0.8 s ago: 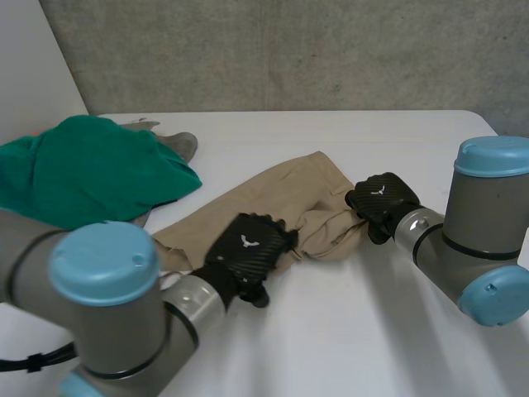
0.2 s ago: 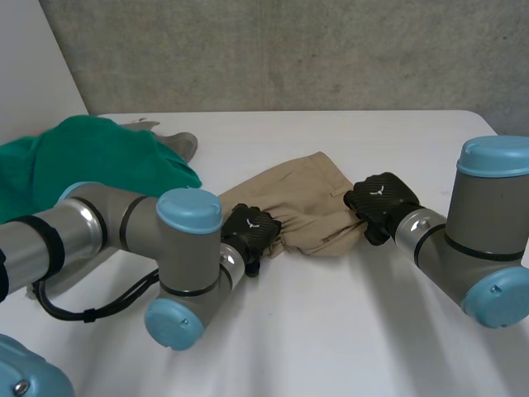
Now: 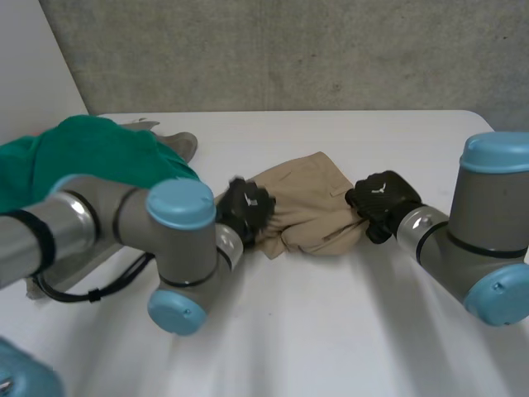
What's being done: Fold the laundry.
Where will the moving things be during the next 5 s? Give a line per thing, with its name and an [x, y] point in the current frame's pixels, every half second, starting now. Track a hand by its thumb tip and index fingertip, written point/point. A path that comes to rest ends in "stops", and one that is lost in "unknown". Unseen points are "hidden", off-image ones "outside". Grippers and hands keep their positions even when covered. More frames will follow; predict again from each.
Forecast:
tan shorts: [273, 211] [291, 215] [279, 87] [279, 151] [279, 215] [281, 226] [285, 223] [289, 220] [287, 213] [284, 206] [281, 203]
left black-gloved robot hand: [250, 241]/[269, 213] [193, 181]/[201, 160] [172, 30]/[174, 12] [177, 151]/[188, 116] [182, 272]/[201, 220] [181, 264]/[198, 218] [179, 224]/[192, 189] [177, 183]/[186, 160] [182, 207]/[191, 181] [188, 245]/[200, 214] [192, 282]/[208, 246]
right black-gloved robot hand: [374, 238]/[350, 203] [400, 174]/[369, 141] [394, 17]/[379, 0] [392, 137]/[369, 101] [389, 258]/[358, 201] [394, 254]/[364, 202] [402, 219]/[374, 177] [409, 183]/[384, 151] [404, 203]/[379, 171] [395, 237]/[371, 203] [391, 260]/[366, 224]

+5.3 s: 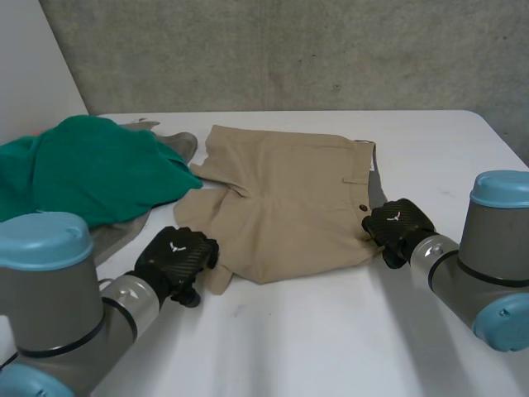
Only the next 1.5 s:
tan shorts: [280, 205] [280, 203] [290, 212] [307, 229]
left black-gloved robot hand: [193, 302]/[212, 263] [222, 267]/[238, 232] [196, 267]/[215, 232] [203, 302]/[222, 257]
right black-gloved robot hand: [392, 263]/[367, 228] [392, 263]/[367, 228] [409, 273]/[379, 237] [411, 279]/[383, 246]

